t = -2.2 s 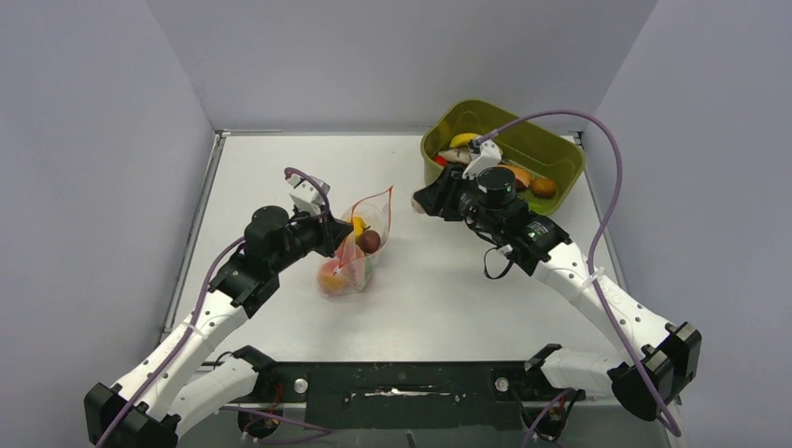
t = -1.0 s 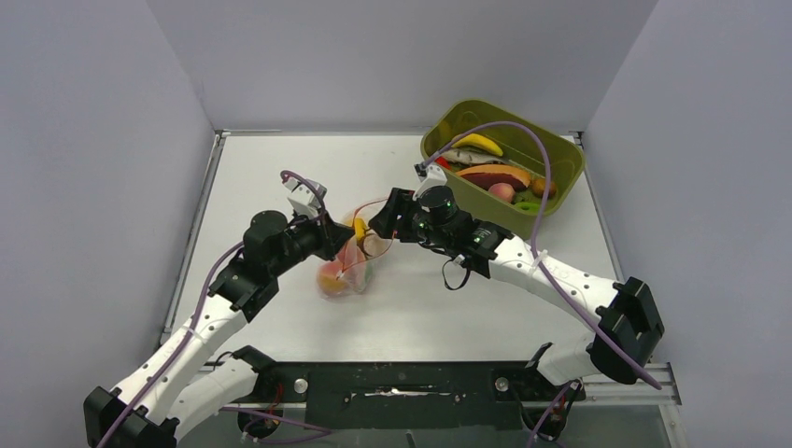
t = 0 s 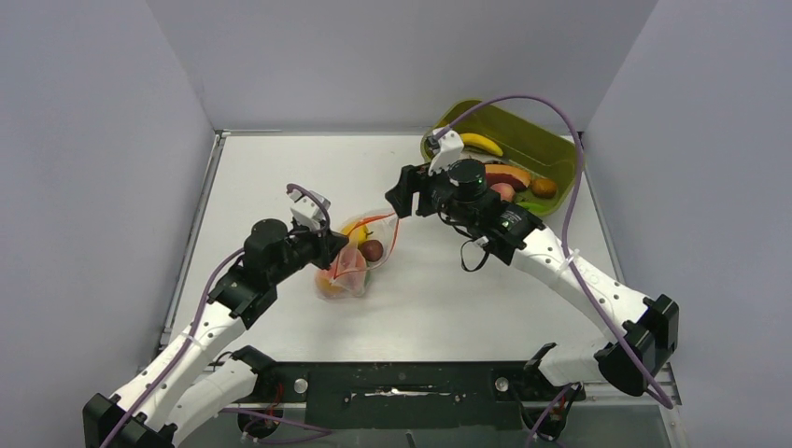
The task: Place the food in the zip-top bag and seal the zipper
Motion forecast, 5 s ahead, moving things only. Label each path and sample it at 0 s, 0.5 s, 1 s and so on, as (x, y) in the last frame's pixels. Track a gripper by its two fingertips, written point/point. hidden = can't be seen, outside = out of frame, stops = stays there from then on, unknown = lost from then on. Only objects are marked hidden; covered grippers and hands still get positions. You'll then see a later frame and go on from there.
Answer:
yellow banana: (478, 142) (478, 142) (476, 142) (475, 142) (473, 139) (471, 135) (471, 136) (474, 131) (479, 124) (472, 130) (449, 157)
robot's left gripper: (347, 238)/(347, 238) (349, 252)/(349, 252) (352, 252)/(352, 252) (352, 254)/(352, 254) (352, 254)/(352, 254) (352, 254)/(352, 254) (352, 254)/(352, 254) (351, 253)/(351, 253) (349, 250)/(349, 250) (352, 243)/(352, 243) (351, 231)/(351, 231)
robot's right gripper: (391, 192)/(415, 185) (455, 159)/(481, 152) (485, 153)/(508, 144) (492, 155)/(512, 147) (486, 155)/(504, 146) (488, 152)/(500, 146) (494, 151)/(498, 149) (500, 144)/(504, 142) (509, 148)/(514, 147) (503, 151)/(508, 149) (481, 194)/(486, 191)

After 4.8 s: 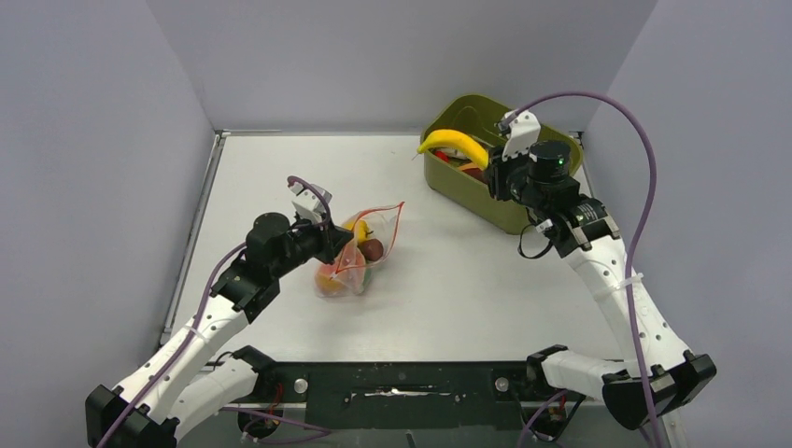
yellow banana: (457, 145) (436, 181) (415, 217) (396, 232) (380, 240) (374, 245) (375, 248) (378, 267) (383, 261) stops
robot's left gripper: (352, 232)/(352, 232) (350, 229)/(350, 229) (355, 232)/(355, 232) (360, 242)/(360, 242) (361, 247)/(361, 247) (362, 249)/(362, 249) (362, 249)/(362, 249) (363, 249)/(363, 249) (362, 248)/(362, 248) (361, 244)/(361, 244) (360, 241)/(360, 241)
robot's right gripper: (486, 172)/(491, 170) (475, 224)/(480, 221) (453, 237)/(457, 234) (433, 237)/(436, 234) (411, 247)/(415, 242) (413, 240)/(417, 235) (405, 243)/(409, 237) (393, 246)/(395, 244) (419, 231)/(421, 229) (404, 235)/(420, 229) (396, 247)/(411, 251)

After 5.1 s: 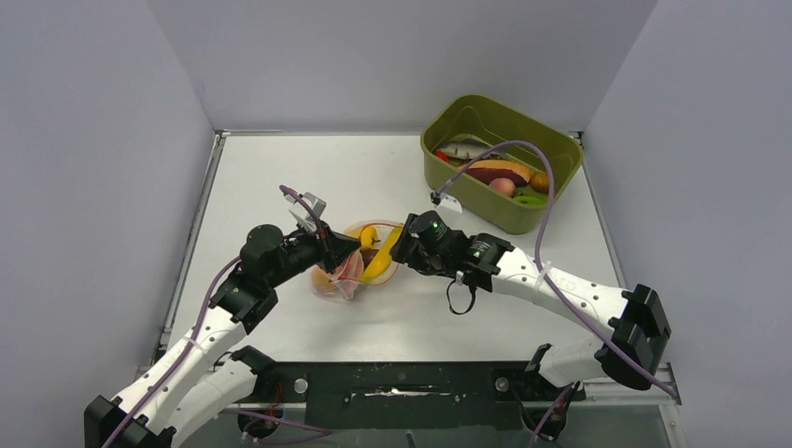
clear zip-top bag with red zipper: (356, 259) (365, 242) (365, 234) (353, 250) (348, 258) (350, 260) stops
yellow banana: (382, 256) (386, 246) (376, 245) (352, 256) (342, 262) (341, 266) stops
robot's left gripper: (360, 241)/(360, 241) (346, 225)/(346, 225) (338, 214)/(338, 214) (347, 234)/(347, 234) (353, 245)/(353, 245) (354, 255)/(354, 255) stops
robot's right gripper: (394, 252)/(408, 256) (385, 225)/(385, 225) (378, 207)/(378, 207) (384, 233)/(384, 233) (388, 230)/(404, 228) (447, 179)/(473, 176) (498, 165)/(523, 163) (503, 173)/(527, 170) (489, 154)/(516, 146) (469, 154)/(492, 146) (488, 162)/(500, 158)

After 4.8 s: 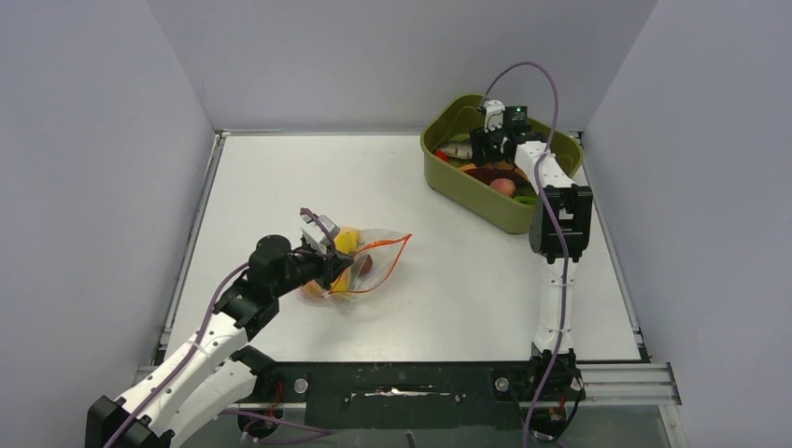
clear zip-top bag with red zipper: (355, 264) (353, 262) (351, 261) (349, 261) (350, 262) (347, 261) (346, 261) (346, 261) (346, 258) (346, 255) (343, 250)
olive green plastic bin: (500, 161) (500, 161) (500, 161) (495, 168) (489, 174) stops
orange and maroon food slice: (496, 173) (507, 174) (507, 174) (499, 184) stops
robot's left gripper: (353, 258)/(353, 258) (348, 255)/(348, 255) (346, 252)/(346, 252) (341, 251)/(341, 251) (343, 252)/(343, 252) (337, 244)/(337, 244) (337, 244)/(337, 244) (337, 244)/(337, 244) (337, 246)/(337, 246) (336, 240)/(336, 240) (335, 236)/(335, 236)
robot's right gripper: (477, 159)/(492, 154) (507, 159)/(521, 157) (512, 169)/(529, 169) (490, 197)/(507, 198) (484, 173)/(503, 174) (487, 168)/(507, 164) (493, 170)/(508, 157) (461, 171)/(475, 154) (460, 166)/(469, 154) (464, 161)/(469, 154) (477, 143)/(484, 136)

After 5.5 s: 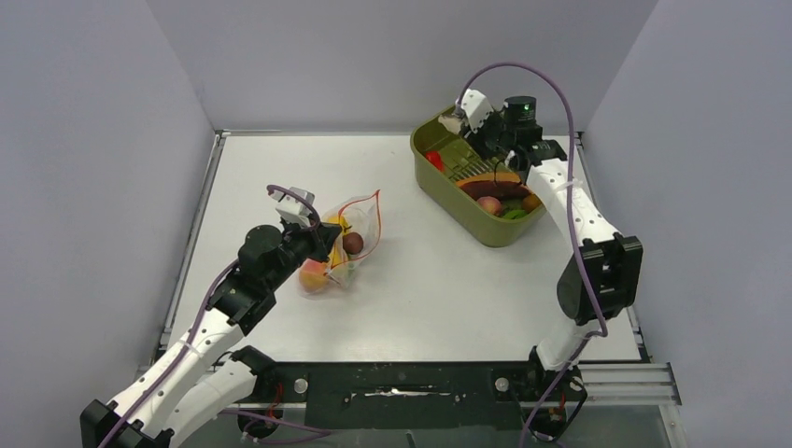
clear zip-top bag with red zipper: (340, 244) (346, 246) (353, 250) (359, 254) stops
yellow banana: (334, 251) (340, 254) (346, 256) (351, 259) stops
grey toy fish: (468, 130) (427, 180) (394, 225) hidden hidden (389, 255) (390, 255) (390, 255) (390, 256) (389, 256) (385, 249)
robot's left gripper: (340, 226)/(340, 226) (349, 229)/(349, 229) (352, 229)/(352, 229) (357, 232)/(357, 232) (360, 236)/(360, 236) (359, 240)/(359, 240) (359, 240)/(359, 240) (363, 237)/(363, 237) stops
robot's right gripper: (472, 140)/(479, 131) (439, 182)/(442, 170) (408, 222)/(406, 210) (393, 242)/(387, 232) (395, 251)/(385, 227) (397, 213)/(411, 194) (403, 197)/(418, 200) (398, 234)/(409, 236) (400, 239)/(410, 242) (400, 235)/(406, 237) (401, 226)/(402, 227)

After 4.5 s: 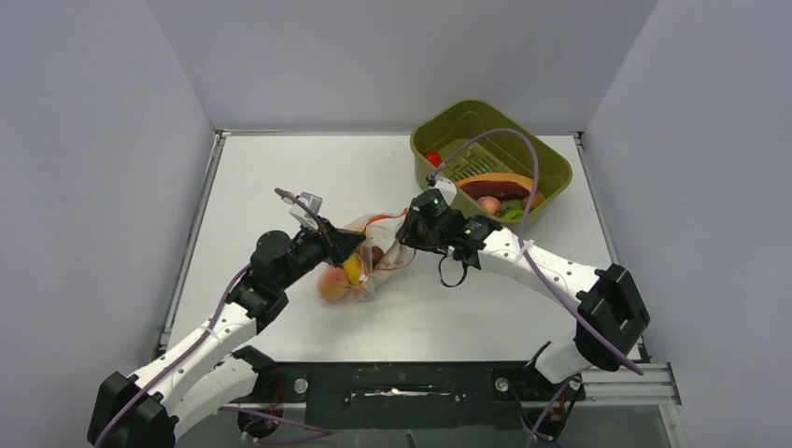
grey toy fish: (389, 256) (385, 249) (369, 249) (357, 260) (359, 260) (360, 259) (360, 259) (359, 259) (359, 252) (361, 241) (361, 239)
robot's left gripper: (364, 234)/(364, 234) (362, 234)/(362, 234) (362, 235)/(362, 235) (362, 236)/(362, 236) (361, 237)/(361, 237) (362, 238)/(362, 238) (364, 240)/(364, 240) (363, 240)/(363, 240) (346, 246)/(353, 256) (348, 262)/(354, 275) (351, 262)/(356, 271)
robot's right gripper: (401, 235)/(405, 236) (401, 226)/(402, 226) (389, 224)/(390, 224) (377, 240)/(378, 241) (369, 237)/(386, 238) (388, 243)/(402, 229) (389, 284)/(387, 258) (374, 282)/(373, 274) (375, 254)/(375, 254) (372, 248)/(372, 248) (368, 250)/(368, 250)

